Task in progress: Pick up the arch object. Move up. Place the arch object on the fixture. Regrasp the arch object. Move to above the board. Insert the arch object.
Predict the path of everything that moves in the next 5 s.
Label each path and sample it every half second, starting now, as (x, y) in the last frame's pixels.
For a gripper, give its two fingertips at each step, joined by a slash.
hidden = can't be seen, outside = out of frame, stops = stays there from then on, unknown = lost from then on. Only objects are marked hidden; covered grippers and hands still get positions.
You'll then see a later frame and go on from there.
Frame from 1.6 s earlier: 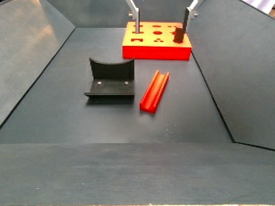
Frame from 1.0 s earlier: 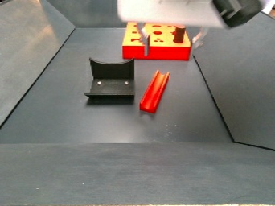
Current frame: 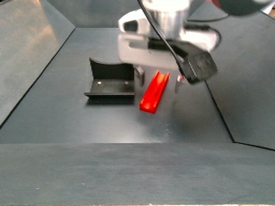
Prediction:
red arch-shaped bar: (155, 92) (159, 92) (162, 92) (162, 89) (163, 86) (163, 79) (165, 61) (166, 43) (164, 29) (145, 35) (128, 36)
gripper: (145, 87)/(174, 92) (146, 90)/(176, 95) (155, 92)/(168, 95) (154, 92)/(167, 94) (154, 91)/(167, 93) (156, 79)/(170, 81) (156, 64)/(171, 66) (159, 42)/(176, 44) (155, 31)/(172, 33) (137, 36)/(152, 37) (121, 38)/(136, 38)

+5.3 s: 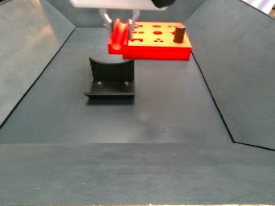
red arch-shaped bar: (119, 37) (109, 20) (110, 18) (112, 31) (112, 50) (111, 63) (111, 66) stops
gripper: (114, 38)/(129, 39) (101, 22)/(118, 23) (102, 19)/(119, 19) (103, 21)/(119, 21) (104, 49)/(119, 49) (104, 67)/(118, 67) (99, 67)/(123, 67) (92, 52)/(124, 52) (88, 29)/(123, 29) outside outside

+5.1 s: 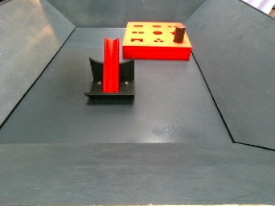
red arch-shaped bar: (111, 66) (111, 66) (111, 66) (111, 66) (111, 66) (111, 66) (111, 66) (112, 62) (113, 52) (114, 29) (115, 7)
gripper: outside outside outside outside outside (91, 10)/(127, 8) (94, 36)/(126, 34) (103, 54)/(121, 53) (107, 39)/(121, 39) (109, 9)/(125, 10) outside

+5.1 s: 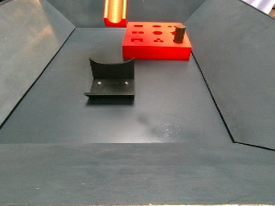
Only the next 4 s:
red arch-shaped bar: (116, 3) (137, 0) hidden hidden (139, 1) (137, 10) (137, 19) stops
gripper: outside outside outside outside outside outside (130, 4)/(142, 4) (130, 4)/(142, 4) (127, 10)/(139, 10)

